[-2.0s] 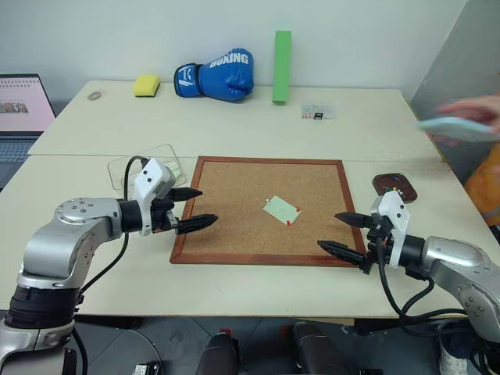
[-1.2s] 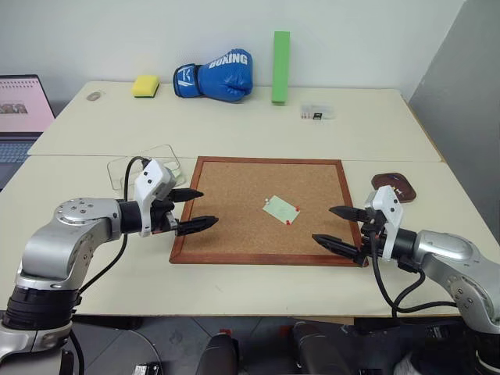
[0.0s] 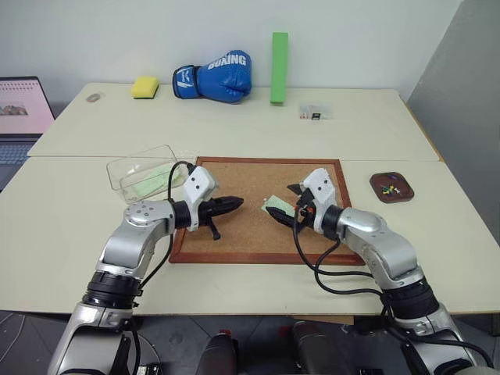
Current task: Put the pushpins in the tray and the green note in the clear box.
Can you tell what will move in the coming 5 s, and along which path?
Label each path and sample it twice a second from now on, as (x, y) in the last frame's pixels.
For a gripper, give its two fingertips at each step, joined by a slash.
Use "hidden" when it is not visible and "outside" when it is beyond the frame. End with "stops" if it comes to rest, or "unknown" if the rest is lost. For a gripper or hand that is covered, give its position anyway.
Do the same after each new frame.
left gripper: (244, 200)/(243, 202) (246, 209)/(246, 211) (248, 216)/(248, 219) stops
right gripper: (287, 186)/(266, 208) (275, 191)/(256, 209) (262, 194)/(248, 207) (258, 198)/(256, 200) (260, 184)/(259, 186) (284, 162)/(283, 165) (387, 164)/(384, 166) (379, 172)/(377, 174) (381, 172)/(367, 176) (390, 154)/(369, 157) (344, 157)/(329, 165)

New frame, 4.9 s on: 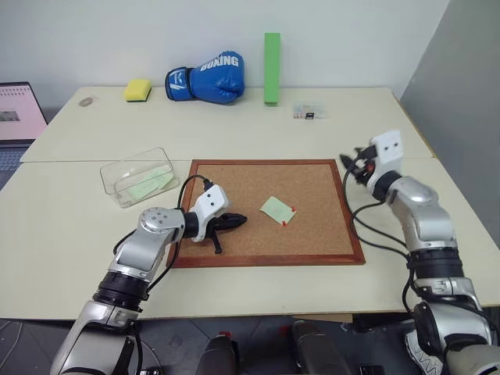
right gripper: (356, 148)/(340, 155) (296, 192)/(285, 202) (286, 201)/(276, 210) (283, 201)/(280, 205) (281, 187)/(280, 189) (352, 165)/(350, 167) (390, 164)/(387, 166) (388, 173)/(385, 175) (392, 174)/(378, 175) (371, 179)/(351, 184) (329, 190)/(313, 202)

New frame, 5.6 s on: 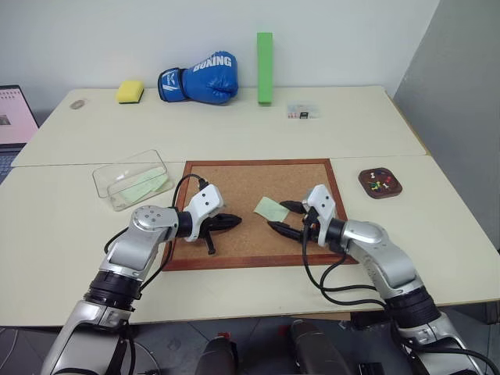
green paper note: (272, 210) (271, 211) (270, 212) (269, 207) (276, 197) (274, 190) (268, 187) (268, 184) (272, 187) (277, 198) (295, 197)
left gripper: (242, 219)/(241, 221) (241, 220)/(240, 222) (240, 222)/(239, 224) (242, 221)/(242, 223) (246, 197)/(250, 207) (259, 182)/(270, 199) (266, 179)/(279, 197) (266, 184)/(273, 191) (262, 188)/(270, 191) (264, 200)/(270, 205) (282, 198)/(289, 203)
right gripper: (280, 203)/(266, 223) (274, 213)/(266, 226) (271, 219)/(268, 224) (271, 195)/(269, 198) (277, 175)/(276, 178) (274, 167)/(273, 170) (268, 166)/(267, 168) (263, 161)/(262, 164) (263, 162)/(262, 165) (281, 145)/(280, 148) (380, 156)/(377, 158)

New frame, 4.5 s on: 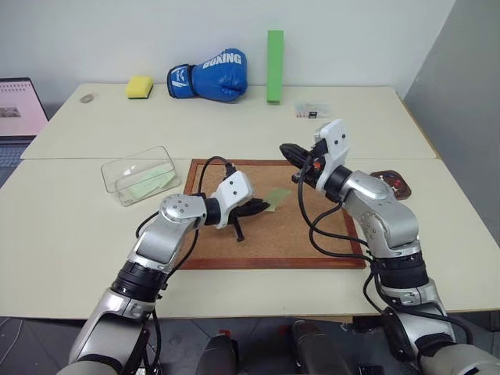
green paper note: (277, 198) (295, 197) (297, 197) (268, 182) (197, 145) (126, 130) (122, 154) (137, 170) (148, 179) (148, 180) (144, 182)
left gripper: (264, 200)/(270, 205) (282, 198)/(289, 203) (284, 197)/(290, 203) (257, 185)/(263, 189) (193, 154)/(197, 156) (126, 143)/(132, 142) (122, 162)/(139, 158) (118, 164)/(152, 161) (118, 162)/(162, 159) (124, 146)/(172, 144) (179, 178)/(223, 177)
right gripper: (281, 145)/(280, 148) (380, 156)/(377, 158) (399, 164)/(387, 165) (380, 162)/(356, 166) (315, 156)/(296, 171) (262, 150)/(247, 175) (260, 152)/(244, 175) (264, 152)/(247, 173) (265, 151)/(248, 171) (268, 150)/(250, 170) (333, 180)/(298, 190)

